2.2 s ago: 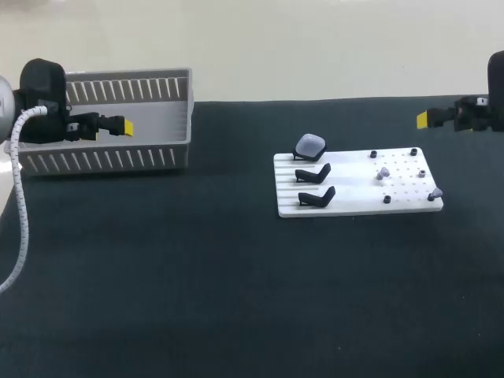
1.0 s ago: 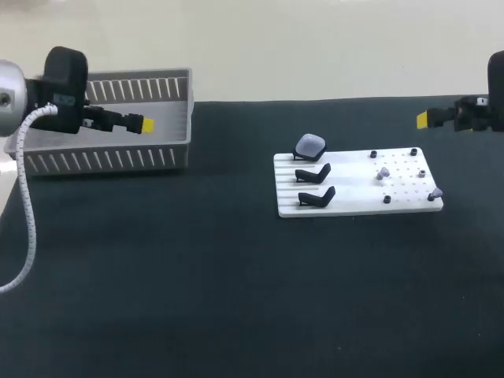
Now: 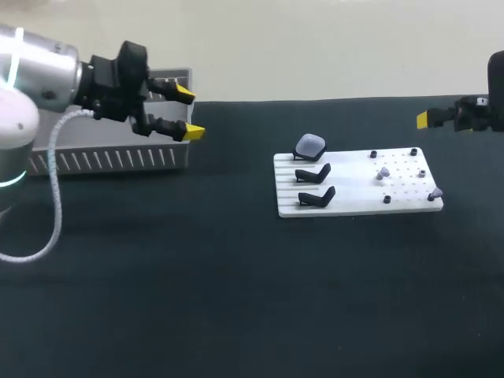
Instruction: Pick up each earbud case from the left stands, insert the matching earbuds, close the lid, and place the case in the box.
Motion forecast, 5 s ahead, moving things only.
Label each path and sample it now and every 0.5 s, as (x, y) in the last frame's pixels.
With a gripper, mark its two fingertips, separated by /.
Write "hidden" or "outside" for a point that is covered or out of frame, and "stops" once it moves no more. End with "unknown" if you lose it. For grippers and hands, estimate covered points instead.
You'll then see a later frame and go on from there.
robot's left gripper: (191, 101)/(199, 134) (228, 113)/(233, 143) (250, 121)/(253, 150) (267, 130)/(271, 159) (275, 135)/(278, 161) (283, 142)/(285, 161) (287, 145)/(289, 159) (295, 143)/(296, 156) (300, 142)/(301, 154) (302, 142)/(303, 156) (304, 143)/(305, 156)

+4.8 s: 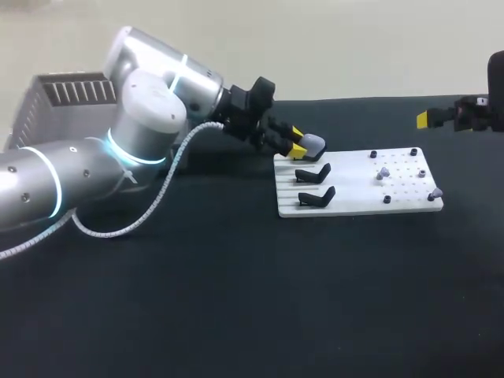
lavender earbud case: (310, 146) (310, 146) (311, 145) (309, 137) (295, 116) (292, 112) (294, 118) (294, 124) stops
robot's left gripper: (303, 143)/(304, 155) (305, 145)/(306, 157) (308, 146)/(308, 155) (306, 139)/(306, 147) (292, 114)/(293, 120) (290, 112)/(289, 122) (297, 119)/(297, 131) (294, 124)/(293, 135) stops
robot's right gripper: (420, 124)/(455, 127) (420, 124)/(455, 127) (420, 124)/(455, 127) (420, 124)/(455, 127) (420, 124)/(455, 127) (420, 124)/(455, 127) (420, 124)/(455, 127) (420, 124)/(455, 127) (420, 124)/(455, 127) (420, 124)/(455, 127) (410, 132)/(445, 133)

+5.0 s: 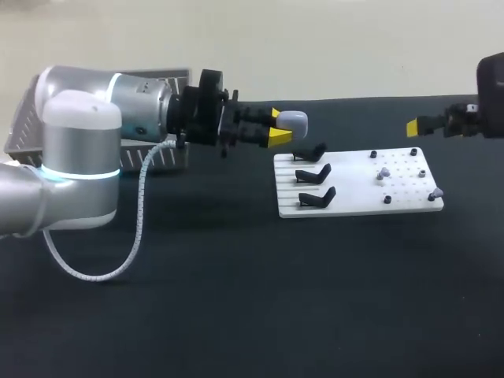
lavender earbud case: (291, 125) (293, 125) (310, 135) (314, 140) stops
robot's left gripper: (292, 124)/(291, 136) (293, 124)/(292, 136) (311, 133)/(309, 145) (315, 139)/(313, 151) stops
robot's right gripper: (410, 132)/(445, 133) (399, 160)/(433, 156) (395, 174)/(432, 169) (368, 165)/(409, 160) (343, 161)/(388, 153) (323, 153)/(372, 143) (315, 152)/(364, 142) (319, 149)/(367, 140) (321, 145)/(369, 137) (329, 124)/(379, 115) (377, 150)/(430, 137)

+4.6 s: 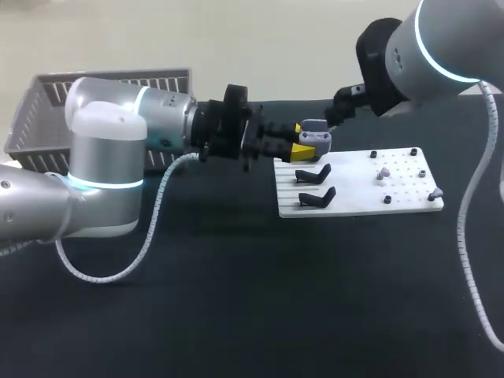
lavender earbud: (436, 193) (436, 193) (436, 193) (436, 193) (436, 193) (436, 193) (436, 193) hidden hidden hidden (409, 159)
robot's right gripper: (336, 123)/(386, 112) (388, 159)/(440, 145) (413, 193)/(459, 172) (426, 197)/(453, 184) (430, 196)/(450, 186) (431, 199)/(449, 189) (429, 199)/(446, 190) (431, 199)/(445, 191) (434, 198)/(442, 194) (432, 188)/(441, 185) (407, 165)/(417, 163)

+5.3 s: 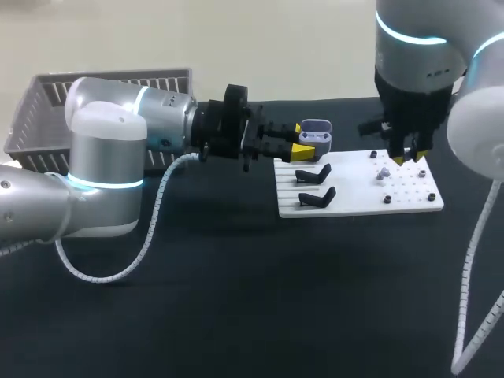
lavender earbud case: (315, 138) (315, 138) (315, 138) (315, 138) (318, 140) (322, 144) (325, 146) stops
lavender earbud: (407, 157) (393, 148) (370, 139) (367, 137) (360, 133) (347, 130) (337, 131) (331, 133) (326, 135) (328, 138) (329, 142)
robot's left gripper: (315, 140)/(313, 152) (315, 140)/(313, 152) (315, 140)/(313, 152) (315, 140)/(313, 152) (316, 142)/(315, 154) (322, 146)/(321, 158) stops
robot's right gripper: (403, 161)/(414, 158) (389, 153)/(401, 153) (368, 141)/(379, 142) (365, 139)/(376, 140) (355, 130)/(365, 132) (345, 127)/(355, 130) (334, 132)/(344, 135) (331, 132)/(340, 135) (328, 135)/(337, 138) (327, 138)/(336, 141) (330, 140)/(339, 142)

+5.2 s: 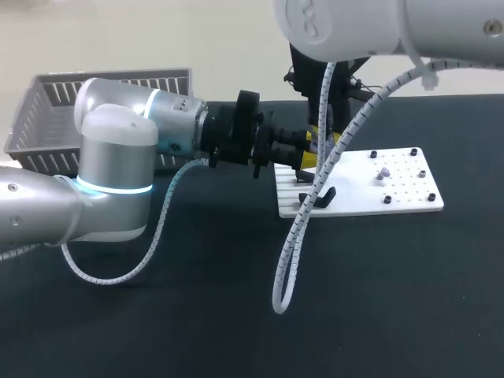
robot's right gripper: (329, 142)/(339, 145) (310, 133)/(358, 144) (348, 138)/(408, 150) (375, 143)/(432, 162) (380, 149)/(430, 168) (381, 157)/(422, 173) (379, 165)/(406, 175) (378, 169)/(400, 178) (380, 170)/(399, 178) (379, 171)/(395, 178) (379, 174)/(393, 179)

